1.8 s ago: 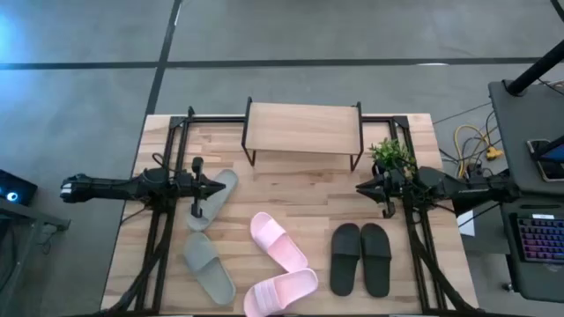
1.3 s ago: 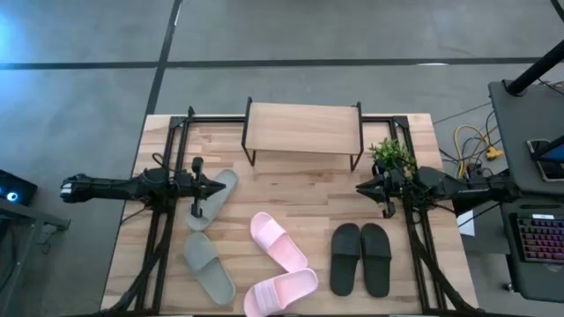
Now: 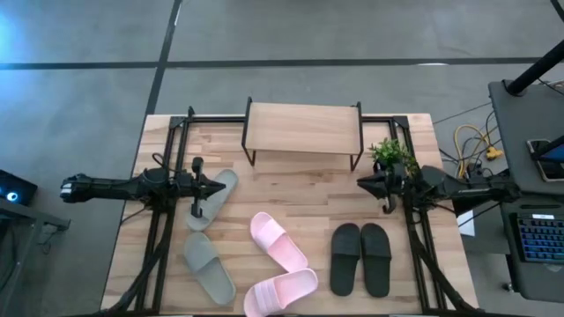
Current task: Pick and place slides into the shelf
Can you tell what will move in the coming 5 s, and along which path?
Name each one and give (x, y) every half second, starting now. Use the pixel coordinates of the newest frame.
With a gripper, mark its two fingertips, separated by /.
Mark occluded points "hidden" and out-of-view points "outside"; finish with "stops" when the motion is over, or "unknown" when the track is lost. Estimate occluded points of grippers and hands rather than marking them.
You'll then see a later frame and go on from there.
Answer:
black slide: (376, 259) (376, 259) (376, 259) (376, 259) (376, 259) (376, 259) (374, 258) (372, 257) (369, 262) (356, 250) (338, 214)
robot's right gripper: (357, 183)/(357, 181) (368, 179)/(367, 178) (363, 167)/(362, 167) (363, 203)/(369, 196) (377, 251)/(382, 240) (379, 263)/(382, 252) (375, 252)/(379, 243) (370, 248)/(373, 242) (371, 246)/(372, 246) (358, 236)/(358, 235) (335, 187)/(335, 187)

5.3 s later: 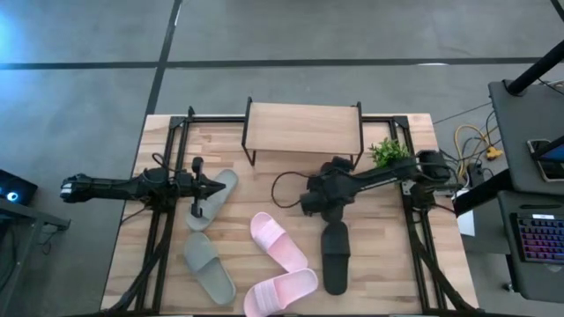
black slide: (335, 257) (335, 257) (335, 257) (335, 257) (334, 258) (330, 259) (312, 226) (303, 195) (307, 196) (308, 196) (308, 188)
robot's right gripper: (331, 178)/(331, 177) (333, 175)/(334, 169) (337, 192)/(343, 182) (338, 247)/(340, 232) (336, 252)/(339, 239) (334, 241)/(334, 240) (306, 199)/(306, 199) (309, 176)/(309, 175) (311, 181)/(314, 173) (312, 183)/(316, 175) (315, 189)/(320, 181)

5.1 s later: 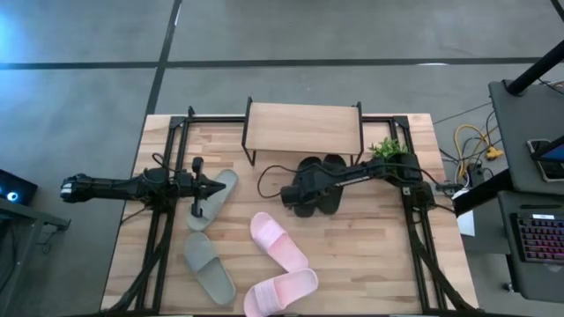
black slide: (332, 184) (332, 184) (332, 184) (332, 184) (332, 184) (332, 184) (332, 184) (333, 177) (335, 165) stops
black slide: (308, 186) (308, 186) (308, 186) (308, 186) (308, 186) (309, 178) (310, 170) stops
robot's right gripper: (316, 193)/(321, 185) (313, 201)/(318, 192) (290, 215)/(291, 213) (295, 222)/(296, 222) (298, 226)/(298, 225) (302, 206)/(302, 206) (304, 208)/(304, 207) (329, 227)/(329, 227) (336, 198)/(336, 197) (312, 213)/(312, 212) (304, 210)/(304, 210)

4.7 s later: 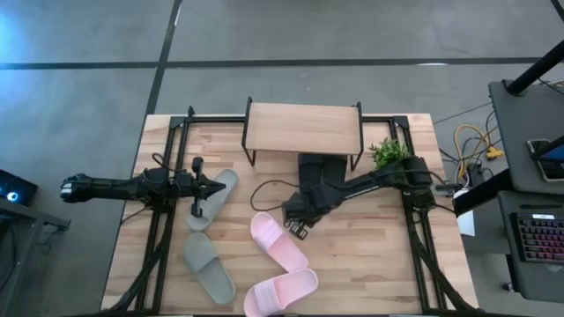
pink slide: (279, 242) (279, 242) (279, 242) (279, 242) (279, 242) (278, 241) (276, 240) (275, 239) (273, 239) (271, 228) (269, 202)
pink slide: (280, 292) (280, 292) (280, 292) (280, 292) (280, 292) (280, 292) (279, 291) (278, 290) (278, 290) (275, 288) (271, 285)
robot's right gripper: (306, 218)/(306, 218) (307, 197)/(307, 197) (302, 221)/(302, 220) (289, 237)/(290, 228) (274, 239)/(272, 226) (279, 240)/(277, 227) (282, 241)/(278, 228) (275, 233)/(273, 221) (272, 237)/(270, 228) (263, 213)/(263, 213) (275, 172)/(275, 172)

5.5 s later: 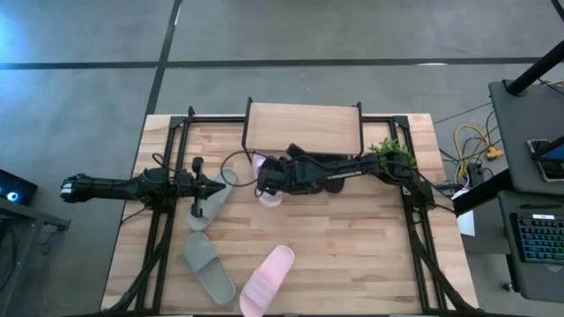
pink slide: (266, 178) (269, 178) (271, 178) (271, 177) (269, 172) (267, 167) stops
pink slide: (266, 282) (266, 282) (266, 282) (266, 282) (266, 282) (266, 282) (266, 282) (266, 282) (266, 282) (266, 283) (274, 259)
robot's right gripper: (275, 161)/(275, 161) (274, 168)/(278, 164) (273, 180)/(279, 173) (282, 206)/(283, 203) (281, 204)/(281, 204) (273, 200)/(273, 200) (276, 242)/(276, 242) (260, 258)/(264, 252) (269, 284)/(273, 276) (259, 293)/(263, 286) (257, 282)/(257, 281)

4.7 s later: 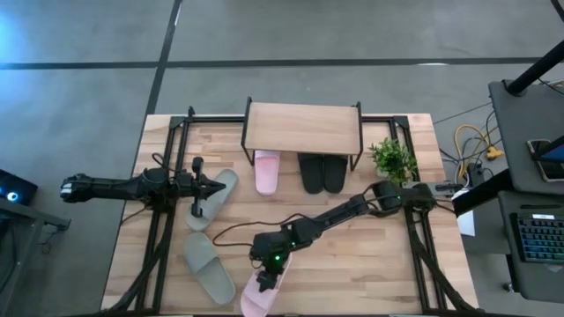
pink slide: (265, 284) (280, 242) (295, 223) (308, 219) (300, 225) (300, 225) (295, 227) (290, 228) (285, 229) (288, 217) (290, 200)
robot's right gripper: (259, 291)/(261, 286) (253, 252)/(253, 252) (288, 218)/(288, 218) (294, 213)/(299, 214) (290, 227)/(298, 216) (302, 218)/(297, 207) (296, 227)/(288, 218) (291, 235)/(285, 229) (283, 226)/(282, 225) (283, 215)/(283, 214) (294, 191)/(294, 191)

